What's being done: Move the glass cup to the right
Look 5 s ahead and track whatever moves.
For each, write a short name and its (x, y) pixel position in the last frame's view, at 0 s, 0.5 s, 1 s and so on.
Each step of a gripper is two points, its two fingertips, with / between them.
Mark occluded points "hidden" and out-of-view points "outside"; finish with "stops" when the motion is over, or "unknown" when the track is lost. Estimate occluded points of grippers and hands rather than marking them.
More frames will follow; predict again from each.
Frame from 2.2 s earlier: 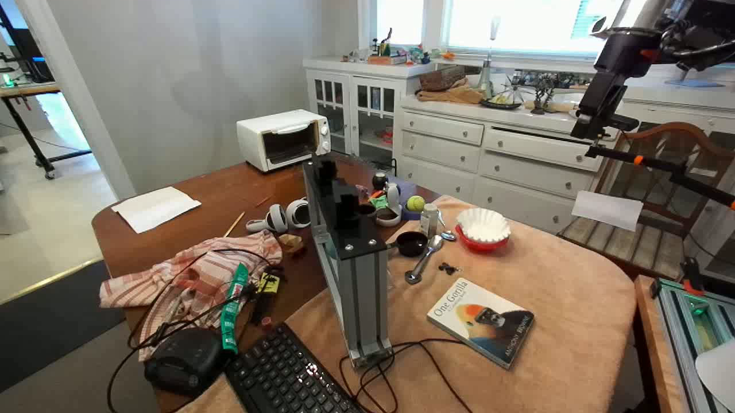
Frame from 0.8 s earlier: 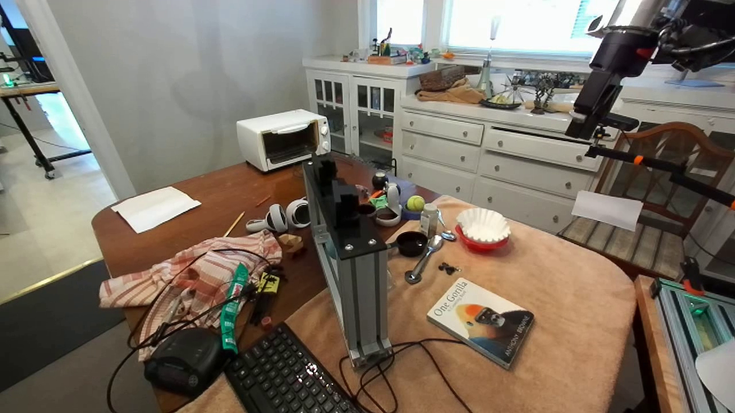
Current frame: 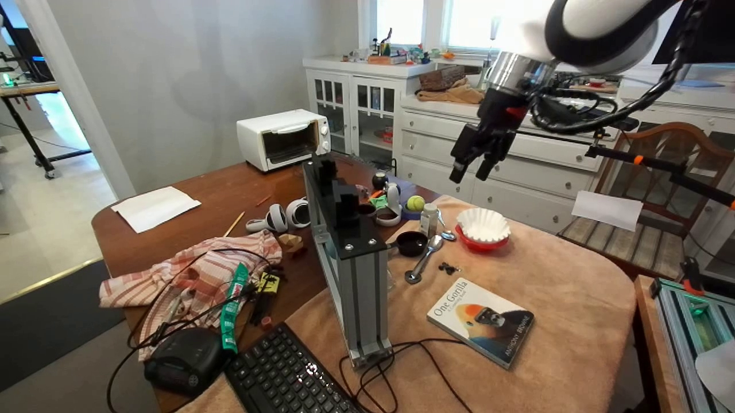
gripper: (479, 179)/(455, 183) (438, 216)/(412, 229) (406, 253)/(375, 261) (387, 259)/(357, 255) (384, 252)/(362, 248) (387, 252)/(366, 252) (390, 254)/(369, 254) (392, 264)/(370, 265) (386, 258)/(362, 259) (394, 263)/(369, 265) (390, 268)/(369, 269)

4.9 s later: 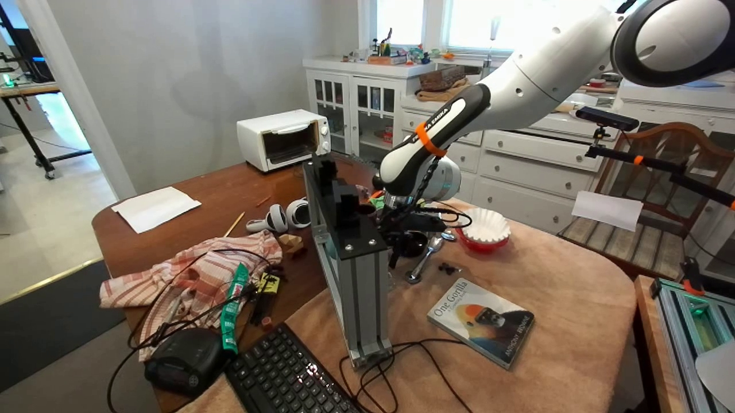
clear glass cup: (382, 275) (382, 275) (403, 254) (435, 228) (446, 205) (448, 187) hidden hidden hidden hidden hidden
gripper: (391, 267)/(369, 268) (387, 269)/(371, 270) (404, 252)/(391, 254) (437, 226)/(424, 224) (453, 203)/(439, 199) (453, 182)/(438, 176) (455, 189)/(439, 184) (459, 181)/(444, 176) (458, 178)/(443, 173) (458, 180)/(443, 176) (462, 181)/(447, 179)

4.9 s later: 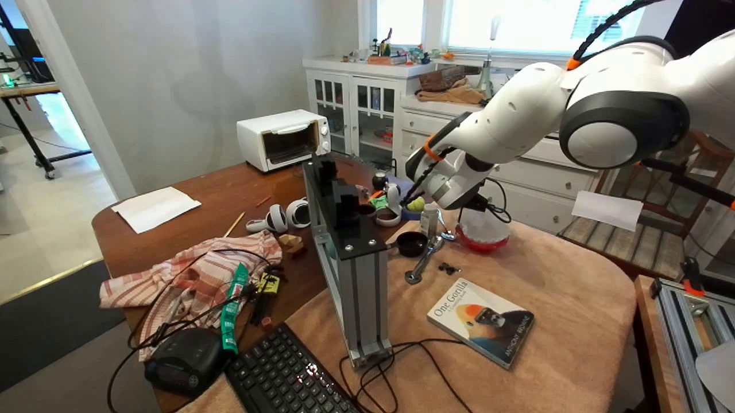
gripper: (464, 183)/(449, 180) (450, 175)/(434, 172) (446, 173)/(431, 171) (450, 183)/(435, 181) (453, 187)/(438, 186) (453, 192)/(437, 191) (456, 196)/(435, 193) (455, 189)/(430, 184) (445, 154)/(418, 151) (450, 136)/(423, 135) (463, 134)/(437, 135)

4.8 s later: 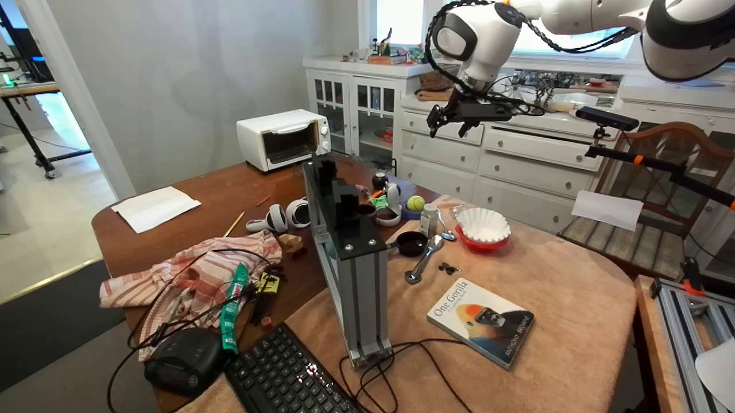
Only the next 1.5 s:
gripper: (460, 135)/(433, 136) (463, 137)/(437, 140) (462, 159)/(442, 167) (464, 177)/(445, 188)

